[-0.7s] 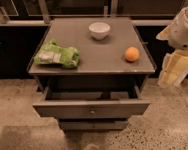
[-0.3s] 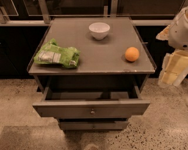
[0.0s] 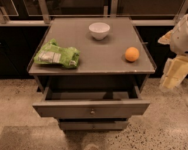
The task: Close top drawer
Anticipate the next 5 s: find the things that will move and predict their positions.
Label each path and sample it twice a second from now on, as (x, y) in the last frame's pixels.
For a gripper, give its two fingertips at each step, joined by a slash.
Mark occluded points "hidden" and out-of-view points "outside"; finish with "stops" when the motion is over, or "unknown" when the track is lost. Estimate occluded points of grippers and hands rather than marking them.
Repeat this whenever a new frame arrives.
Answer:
grey top drawer: (92, 96) (92, 96) (92, 96) (92, 96) (92, 96) (92, 96) (92, 96) (92, 95) (92, 91) (92, 87) (92, 86)
robot gripper with yellow fingers: (158, 42)/(163, 90) (159, 68)/(160, 115) (153, 89)/(152, 129) (145, 108)/(143, 137) (141, 119)/(140, 134) (140, 123)/(140, 127) (141, 117)/(141, 120) (140, 110)/(140, 112) (138, 106)/(138, 108) (134, 101)/(134, 103) (131, 98)/(131, 100)

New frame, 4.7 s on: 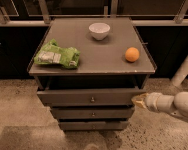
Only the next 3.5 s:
robot gripper with yellow fingers: (132, 98)/(132, 100) (131, 97)/(131, 99) (130, 96)/(130, 98) (135, 99)/(135, 101) (147, 109)/(147, 111) (153, 114)/(153, 116) (155, 112)/(153, 116) (165, 105)/(147, 125)

